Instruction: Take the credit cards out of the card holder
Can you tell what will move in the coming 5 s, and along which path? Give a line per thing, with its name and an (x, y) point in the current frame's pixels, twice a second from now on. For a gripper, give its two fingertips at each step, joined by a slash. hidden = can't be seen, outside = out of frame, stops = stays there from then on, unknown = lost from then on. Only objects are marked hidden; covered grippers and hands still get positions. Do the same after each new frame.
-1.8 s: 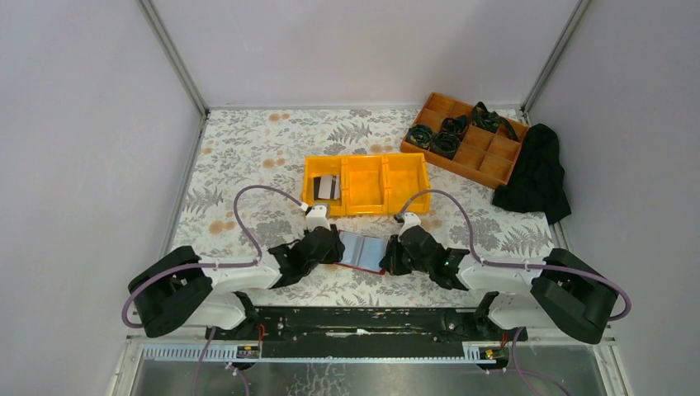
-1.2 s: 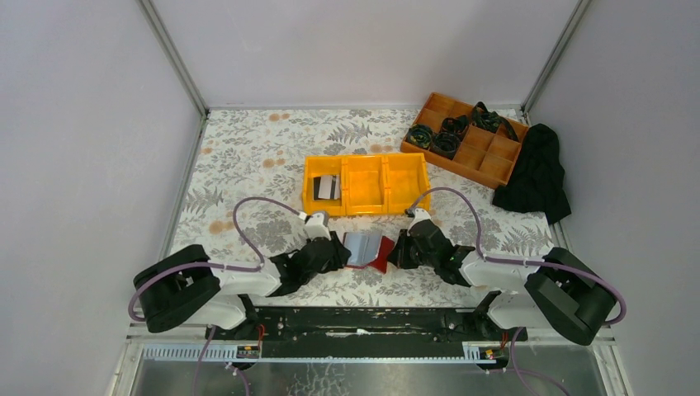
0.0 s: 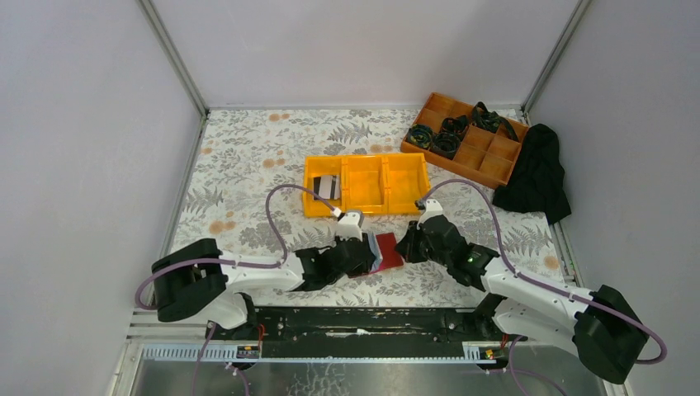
robot's left gripper: (367, 257)/(374, 258) (379, 259)/(386, 260) (377, 258)/(383, 260) (351, 265)/(360, 265) (352, 260)/(370, 261) (353, 258)/(371, 258) (354, 258)/(372, 258) (357, 257)/(375, 257) (365, 257)/(382, 257) (377, 254)/(395, 255) (382, 252)/(399, 254)

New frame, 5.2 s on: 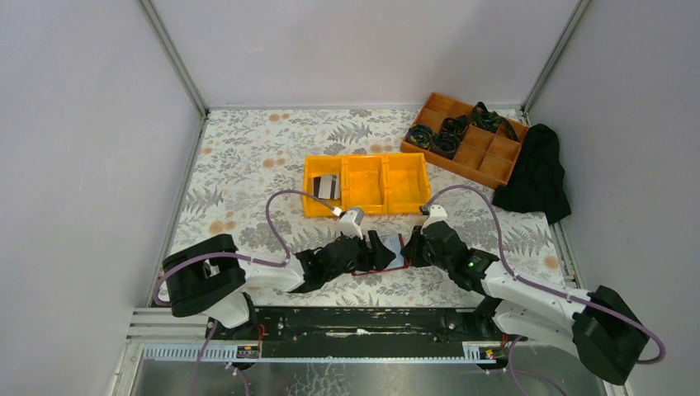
silver credit card: hidden (385, 249) (384, 248) (383, 248) (380, 248) (380, 248) (369, 236) (350, 215) (355, 230) (368, 242) (375, 248)
robot's left gripper: (377, 253)/(394, 254) (371, 254)/(388, 255) (370, 252)/(387, 252) (377, 251)/(391, 251) (378, 257)/(384, 257) (376, 257)/(376, 257) (369, 255)/(369, 255) (346, 231)/(346, 231) (349, 251)/(349, 251) (364, 259)/(364, 259) (368, 263)/(368, 263)
robot's right gripper: (402, 251)/(402, 251) (395, 254)/(395, 254) (392, 251)/(392, 251) (394, 253)/(394, 253) (393, 253)/(393, 253) (391, 252)/(391, 252) (391, 252)/(391, 252) (391, 252)/(391, 252) (387, 241)/(396, 237) (381, 246)/(390, 238) (382, 244)/(382, 244)

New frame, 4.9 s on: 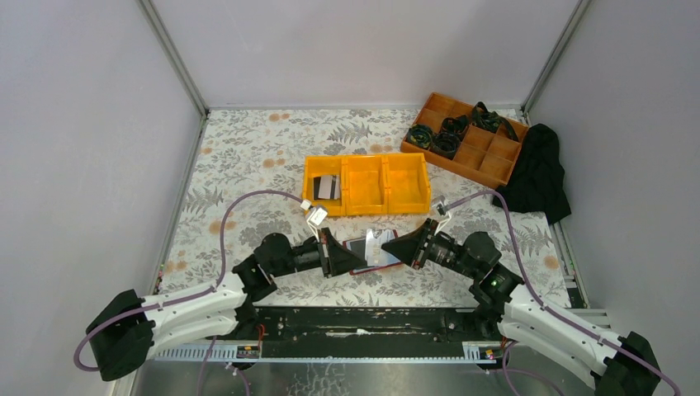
silver credit card: (375, 247) (373, 249) (373, 254) (373, 253) (373, 254) (365, 234) (341, 196) (325, 177) (334, 175) (333, 178) (331, 182)
robot's left gripper: (368, 263)/(368, 263) (365, 260)/(367, 263) (368, 257)/(370, 260) (362, 249)/(366, 259) (368, 255)/(368, 255) (364, 244)/(364, 244) (318, 183)/(318, 183) (320, 166)/(320, 166) (334, 174)/(334, 174) (334, 175)/(334, 175) (324, 175)/(328, 174)
robot's right gripper: (383, 244)/(383, 244) (381, 247)/(381, 247) (379, 251)/(379, 251) (381, 249)/(381, 249) (379, 250)/(379, 250) (382, 248)/(389, 239) (388, 246)/(399, 241) (390, 249)/(402, 244) stops

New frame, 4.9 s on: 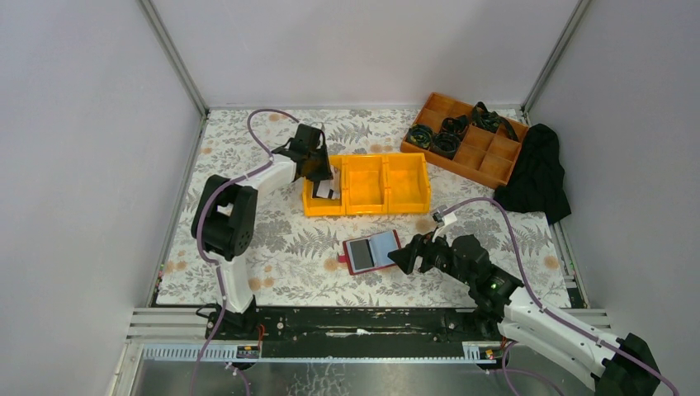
robot's left gripper: (329, 175)/(330, 175) (313, 170)/(318, 170) (358, 233)/(358, 233) (355, 254)/(355, 254) (361, 256)/(361, 256) (363, 255)/(363, 255) stops
robot's right gripper: (389, 253)/(405, 245) (389, 254)/(405, 246) (387, 261)/(402, 256) (371, 252)/(382, 249) (367, 253)/(376, 250) (371, 249)/(381, 248) (373, 248)/(382, 247) (370, 249)/(378, 248) (368, 252)/(374, 252) stops

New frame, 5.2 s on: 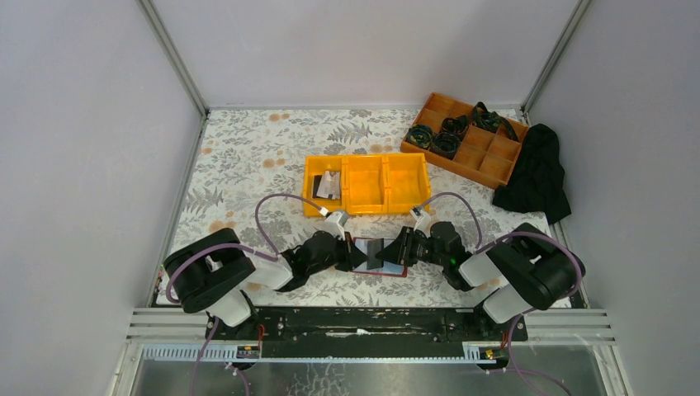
black credit card: (375, 254) (375, 254) (376, 254) (384, 251) (387, 243) (378, 244) (377, 245) (376, 246) (372, 240) (350, 211) (328, 181)
robot's left gripper: (367, 256)/(367, 256) (366, 256)/(366, 256) (367, 256)/(367, 256) (367, 256)/(367, 256) (356, 250)/(358, 251) (355, 249)/(362, 253) (365, 252)/(368, 256) (372, 251)/(373, 253) (372, 251)/(372, 251) (332, 190)/(332, 190) (322, 180)/(322, 180)
robot's right gripper: (376, 254)/(378, 254) (377, 253)/(377, 253) (380, 255)/(380, 255) (388, 253)/(388, 253) (395, 247)/(395, 247) (384, 245)/(384, 245) (383, 249)/(383, 249) (383, 249)/(383, 249) (382, 250)/(383, 249) (389, 245)/(392, 243) (392, 250)/(395, 249)

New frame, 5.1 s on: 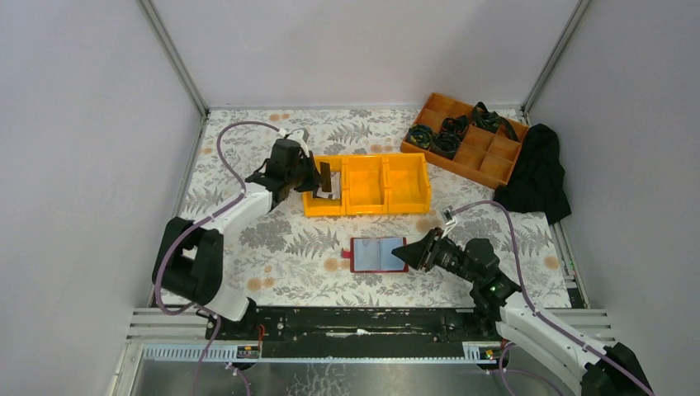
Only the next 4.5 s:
red card holder: (378, 255) (378, 255) (378, 255) (378, 255) (378, 255) (378, 255) (378, 255) (381, 254) (389, 254) (393, 252)
robot's left gripper: (323, 180)/(323, 180) (329, 184)/(329, 184) (327, 178)/(327, 178) (312, 172)/(317, 171) (353, 218)/(353, 218) (363, 256)/(363, 256) (361, 250)/(365, 251) (355, 255)/(359, 256) (367, 254)/(372, 255) (379, 261)/(383, 262)

